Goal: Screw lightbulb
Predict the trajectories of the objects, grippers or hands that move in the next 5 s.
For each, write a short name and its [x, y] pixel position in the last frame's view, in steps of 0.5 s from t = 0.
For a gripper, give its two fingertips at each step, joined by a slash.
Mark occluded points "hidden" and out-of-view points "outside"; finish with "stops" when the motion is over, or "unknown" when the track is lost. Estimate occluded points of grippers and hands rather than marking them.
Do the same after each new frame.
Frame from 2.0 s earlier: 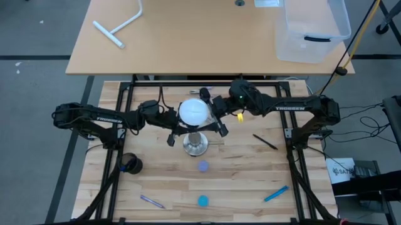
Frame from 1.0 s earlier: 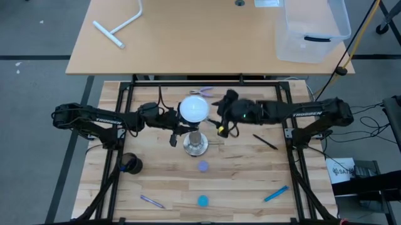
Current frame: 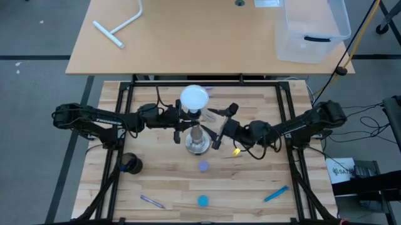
white light bulb: [194, 98] [194, 98] [195, 100] [190, 102] [189, 109] [194, 110] stops
robot's left gripper: [198, 119]/[198, 122] [198, 119]/[198, 122] [198, 120]/[198, 123] [198, 122]/[198, 125] [197, 130]/[196, 134] [197, 130]/[196, 134] [198, 129]/[197, 132] stops
robot's right gripper: [200, 124]/[207, 110] [189, 113]/[197, 99] [187, 106]/[193, 95] [184, 108]/[187, 100] [183, 119]/[182, 110] [190, 122]/[186, 115] [193, 122]/[188, 114] [196, 125]/[188, 112] [193, 125]/[188, 110] [184, 122]/[187, 107] [184, 122]/[189, 107]

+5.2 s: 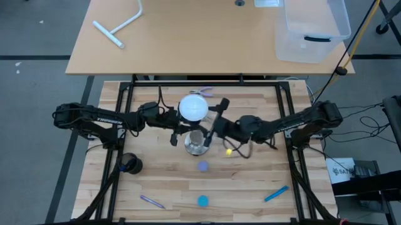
robot's right gripper: [191, 119]/[197, 105] [190, 121]/[196, 106] [191, 114]/[194, 105] [189, 115]/[192, 105] [188, 115]/[190, 106] [186, 117]/[187, 109] [190, 118]/[190, 111] [194, 121]/[192, 113] [194, 122]/[191, 114] [198, 121]/[194, 107] [206, 119]/[206, 106]

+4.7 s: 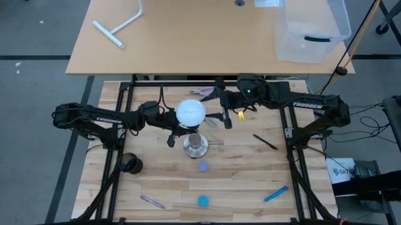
robot's right gripper: [202, 115]/[200, 102] [207, 120]/[209, 107] [210, 120]/[216, 109] [203, 126]/[206, 114] [193, 126]/[197, 113] [181, 117]/[187, 104] [181, 117]/[184, 109] [182, 119]/[182, 111] [188, 120]/[185, 114] [190, 128]/[185, 118] [204, 127]/[196, 111]

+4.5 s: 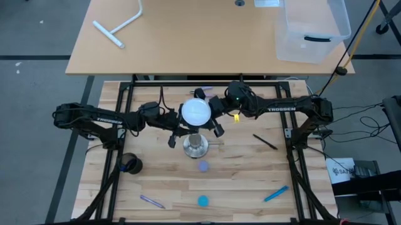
robot's right gripper: [190, 128]/[185, 118] [204, 127]/[196, 111] [200, 123]/[198, 107] [194, 128]/[196, 112] [184, 122]/[190, 106] [181, 117]/[186, 105] [182, 118]/[185, 109] [181, 119]/[183, 110] [182, 121]/[181, 112] [188, 120]/[185, 113] [189, 124]/[184, 115]

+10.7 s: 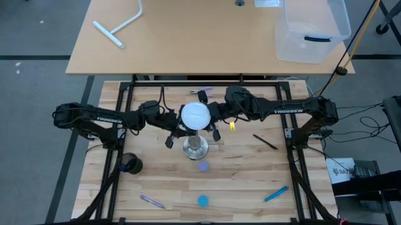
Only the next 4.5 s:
robot's left gripper: [196, 136]/[194, 139] [195, 137]/[193, 141] [195, 136]/[194, 139] [196, 134]/[195, 138] [196, 133]/[195, 136] [196, 133]/[195, 136] [196, 133]/[195, 136] [196, 132]/[195, 135] [197, 130]/[196, 135] [196, 126]/[194, 136]
robot's right gripper: [188, 126]/[185, 119] [190, 130]/[186, 120] [195, 132]/[189, 116] [208, 131]/[203, 115] [211, 119]/[211, 117] [204, 111]/[204, 111] [190, 110]/[190, 110] stops

